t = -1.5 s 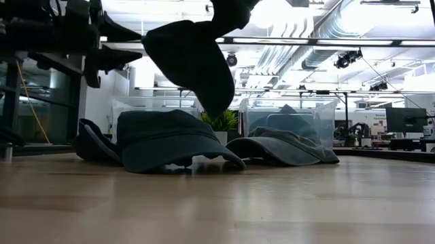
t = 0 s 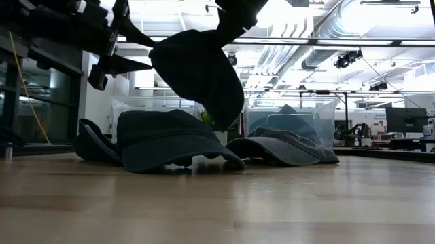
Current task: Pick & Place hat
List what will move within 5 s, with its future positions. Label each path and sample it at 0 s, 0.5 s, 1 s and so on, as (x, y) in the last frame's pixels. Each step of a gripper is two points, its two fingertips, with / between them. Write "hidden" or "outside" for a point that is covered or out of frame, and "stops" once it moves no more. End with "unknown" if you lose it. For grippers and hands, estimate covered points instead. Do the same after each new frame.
dark navy cap: (200, 73) (195, 71) (191, 68) (187, 66) (185, 64) (184, 65) (185, 68) (184, 72) (189, 47) (187, 19) (180, 5)
robot's left gripper: (160, 48)/(154, 68) (178, 54)/(170, 74) (184, 56)/(175, 74) (182, 61)/(172, 79) (180, 64)/(170, 81) (180, 66)/(171, 79) (175, 75)/(174, 75) (177, 69)/(177, 70) (186, 37)/(186, 38) (186, 15)/(186, 16) outside
robot's right gripper: (210, 52)/(211, 52) (209, 51)/(209, 51) (208, 51)/(208, 51) (198, 43)/(198, 43) (199, 42)/(199, 42) (195, 38)/(195, 38) (195, 39)/(196, 39) (206, 30)/(212, 30) (230, 20)/(234, 21) (229, 31)/(234, 30) (230, 69)/(233, 64)

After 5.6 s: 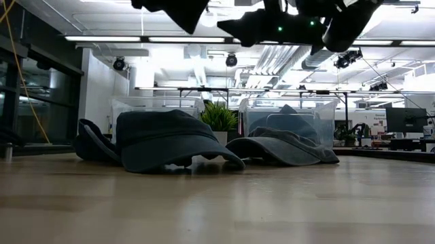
dark navy cap: (179, 1) (184, 1) (192, 1) (194, 0) (189, 1) (187, 4) (188, 13) (187, 29) (180, 39) (172, 48) (163, 51)
robot's left gripper: outside outside outside outside outside outside outside/(174, 1) (141, 0)/outside (117, 7)/outside (115, 27)/(123, 16) (103, 32)/(116, 17)
robot's right gripper: (217, 22)/(223, 21) (211, 2)/(217, 2) outside outside (206, 2)/(206, 2) (210, 11)/(210, 11) (214, 18)/(215, 18) (216, 42)/(217, 42) (211, 51)/(211, 50) (202, 58)/(202, 58) (196, 47)/(196, 47)

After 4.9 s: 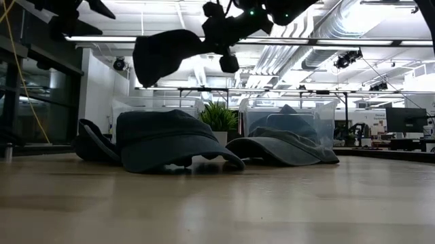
dark navy cap: (165, 54) (157, 44) (158, 64) (157, 74) (156, 85) (159, 93) (166, 120) (164, 124) stops
robot's left gripper: (104, 32)/(116, 18) (109, 48)/(122, 35) (117, 60)/(128, 50) (117, 61)/(128, 50) (117, 61)/(128, 50) (117, 61)/(128, 50) (117, 61)/(128, 50) (120, 62)/(130, 51) (126, 57)/(135, 46) (124, 57)/(133, 46) (130, 56)/(136, 42)
robot's right gripper: (198, 50)/(197, 49) (193, 39)/(193, 39) (190, 65)/(190, 65) (190, 72)/(190, 72) (188, 82)/(188, 81) (189, 82)/(188, 77) (194, 90)/(193, 80) (192, 87)/(191, 77) (187, 81)/(186, 70) (190, 67)/(192, 59) (200, 44)/(200, 43)

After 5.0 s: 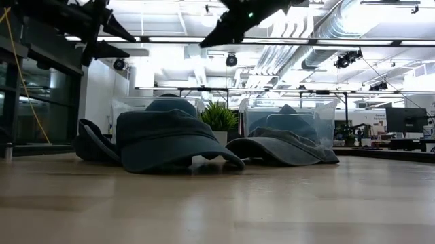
dark slate cap: (173, 141) (173, 141) (173, 141) (173, 141) (173, 141) (173, 141) (173, 141) (173, 141) (171, 139) (166, 138) (163, 135)
blue denim cap: (122, 142) (122, 142) (122, 142) (122, 142) (122, 142) (122, 142) (122, 142) (122, 142) (120, 143) (116, 145) (113, 145)
robot's left gripper: (130, 56)/(136, 42) (128, 59)/(132, 43) (122, 65)/(124, 49) (123, 65)/(125, 49) (126, 65)/(129, 49) stops
robot's right gripper: (200, 44)/(200, 43) (218, 35)/(214, 36) (252, 44)/(241, 46) (270, 97)/(261, 83) (246, 139)/(233, 115) (228, 152)/(215, 126) (227, 165)/(214, 138) (218, 164)/(208, 139) (214, 162)/(205, 139) (212, 146)/(210, 139) (206, 124)/(206, 124)

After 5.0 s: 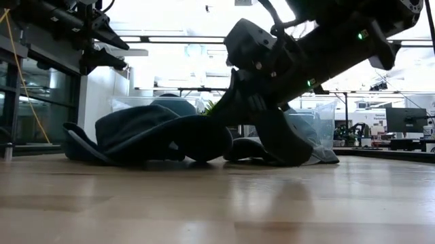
dark slate cap: (163, 135) (173, 117) (185, 71) (191, 26) (196, 8) (198, 2) (198, 2) (203, 3) (203, 4) (198, 5) (193, 4)
robot's left gripper: (126, 66)/(129, 50) (126, 66)/(129, 50) (126, 66)/(129, 50) (122, 66)/(121, 50) (131, 26)/(119, 7) (146, 19)/(132, 2) (161, 19)/(147, 2) (161, 16)/outside (163, 8)/outside (174, 11)/outside (181, 6)/outside
robot's right gripper: (206, 124)/(206, 124) (212, 79)/(212, 79) (223, 28)/(223, 28) outside outside outside outside outside outside outside outside

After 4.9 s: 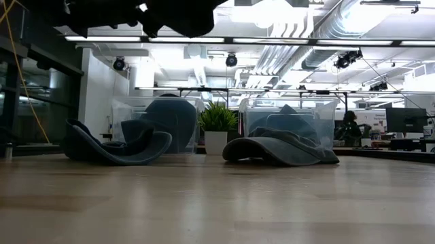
dark slate cap: (192, 4) (197, 6) (204, 9) (210, 10) (211, 11) (212, 13) (213, 13) (215, 15) (204, 31) (192, 47) (191, 46)
robot's left gripper: (181, 11)/outside outside (182, 17)/(176, 2) (182, 22)/(173, 4) (193, 26)/(181, 7) (199, 16)/outside (198, 13)/outside (197, 12)/(197, 12) (197, 17)/(197, 17) (198, 23)/(198, 23) (189, 22)/(189, 22)
robot's right gripper: outside outside outside outside outside outside outside outside outside outside (291, 2)/(293, 12)

